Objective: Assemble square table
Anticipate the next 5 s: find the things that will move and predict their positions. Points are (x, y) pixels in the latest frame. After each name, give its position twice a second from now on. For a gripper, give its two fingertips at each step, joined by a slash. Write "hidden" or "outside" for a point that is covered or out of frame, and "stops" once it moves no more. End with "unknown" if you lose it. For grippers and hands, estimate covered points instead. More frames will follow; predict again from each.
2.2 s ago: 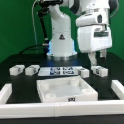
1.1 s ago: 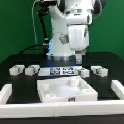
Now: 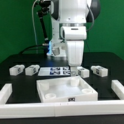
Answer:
white square tabletop: (65, 91) (65, 91) (65, 91) (64, 91) (69, 92) (80, 93) (94, 93) stops
gripper: (73, 75)/(71, 70) (56, 85)/(53, 78) (56, 86)/(54, 81) (55, 84)/(55, 83) (55, 84)/(55, 83) (73, 85)/(72, 84) (85, 85)/(85, 85) (85, 86)/(85, 84) (86, 89)/(84, 81) (86, 89)/(84, 81) (97, 70)/(102, 65)

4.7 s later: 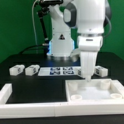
white table leg: (100, 71) (100, 71) (100, 71) (100, 71) (100, 71) (100, 71) (100, 71) (100, 71) (100, 71) (99, 65) (98, 49)
gripper: (89, 81)/(90, 75) (103, 68)/(109, 64) (101, 68)/(113, 64) (104, 67)/(116, 64) (98, 68)/(109, 65) (98, 69)/(109, 66) (98, 71)/(109, 68) (99, 72)/(108, 69) (101, 71)/(106, 70) (101, 66)/(106, 64) (98, 50)/(104, 49)

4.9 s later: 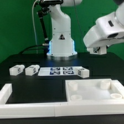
white table leg: (97, 49) (99, 48) (101, 49) (107, 60) (111, 63) (98, 67) (106, 67) (110, 68) (114, 70) (116, 74) (118, 80)
gripper: (98, 50)/(104, 49) (98, 49)/(104, 47) (99, 44)/(106, 43) (101, 54)/(108, 54) (107, 56)/(115, 56) (94, 60)/(102, 60) (98, 61)/(106, 59) (106, 62)/(114, 61) (109, 65)/(117, 63) (111, 66)/(120, 65) (114, 74)/(122, 72)

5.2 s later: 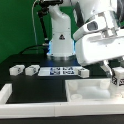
white table leg: (118, 82) (117, 84) (117, 84) (117, 84) (117, 84) (117, 84) (117, 84) (117, 84) (117, 84) (116, 85) (116, 85)
gripper: (114, 75)/(122, 73) (111, 78)/(123, 74) (108, 79)/outside (108, 79)/outside (107, 77)/outside (107, 77)/outside (112, 82)/outside (113, 82)/outside (112, 82)/(123, 80) (112, 81)/(122, 81) (114, 81)/(121, 83)

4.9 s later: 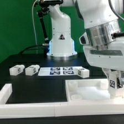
gripper: (113, 81)/(120, 83) (107, 82)/outside (106, 84)/outside (111, 83)/(123, 80) (111, 82)/(122, 81) (114, 81)/(122, 83) (115, 81)/(121, 83) (106, 83)/outside (107, 84)/outside (112, 83)/(122, 81) (112, 82)/(123, 82)

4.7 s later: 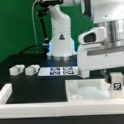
gripper: (111, 82)/(122, 81) (113, 81)/(122, 83) (115, 80)/(121, 84) (107, 81)/outside (106, 82)/outside (111, 83)/outside (112, 82)/(123, 83) (116, 81)/(121, 84) (118, 81)/(120, 84) (119, 80)/(119, 86) (117, 70)/(120, 77)

